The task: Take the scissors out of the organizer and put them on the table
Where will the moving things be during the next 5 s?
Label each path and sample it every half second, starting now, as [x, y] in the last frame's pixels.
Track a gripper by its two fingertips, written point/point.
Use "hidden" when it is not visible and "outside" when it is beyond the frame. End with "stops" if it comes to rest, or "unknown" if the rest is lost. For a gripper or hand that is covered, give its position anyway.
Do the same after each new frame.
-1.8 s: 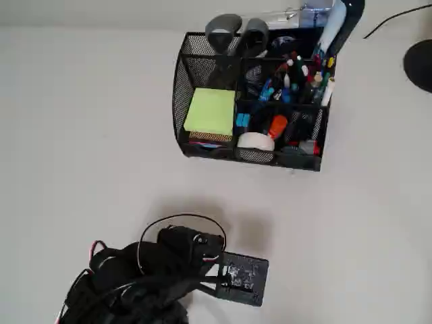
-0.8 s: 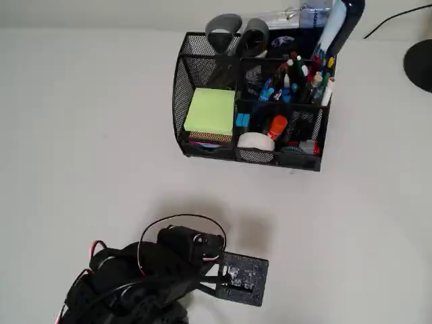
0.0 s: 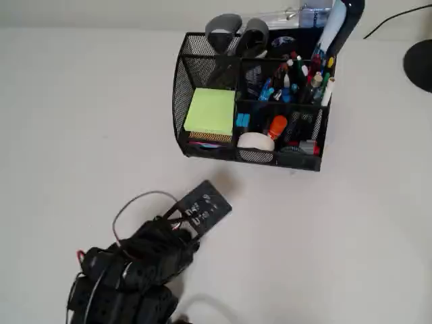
grey-handled scissors: [234, 49] [234, 49] [234, 49] hidden hidden hidden hidden [216, 47] hidden [140, 142] [148, 190]
black robot gripper: [182, 236]/[186, 241] [186, 227]/[187, 232] [205, 124]/[201, 157] [234, 56]/[221, 95] [256, 5]/[237, 45] [244, 21]/[236, 41] [231, 28]/[229, 36] [205, 16]/[203, 26] [172, 38]/[169, 50] [156, 113]/[152, 127] [169, 167]/[163, 180]

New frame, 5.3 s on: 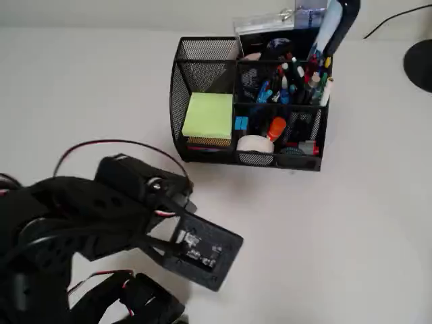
grey-handled scissors: [162, 206] [180, 211] [243, 219] [249, 231] [251, 236] stops
black robot gripper: [186, 186]/[180, 196] [231, 148]/[196, 208] [250, 134]/[217, 188] [215, 146]/[197, 183] [184, 194]/[180, 206] [179, 230]/[178, 235] stops

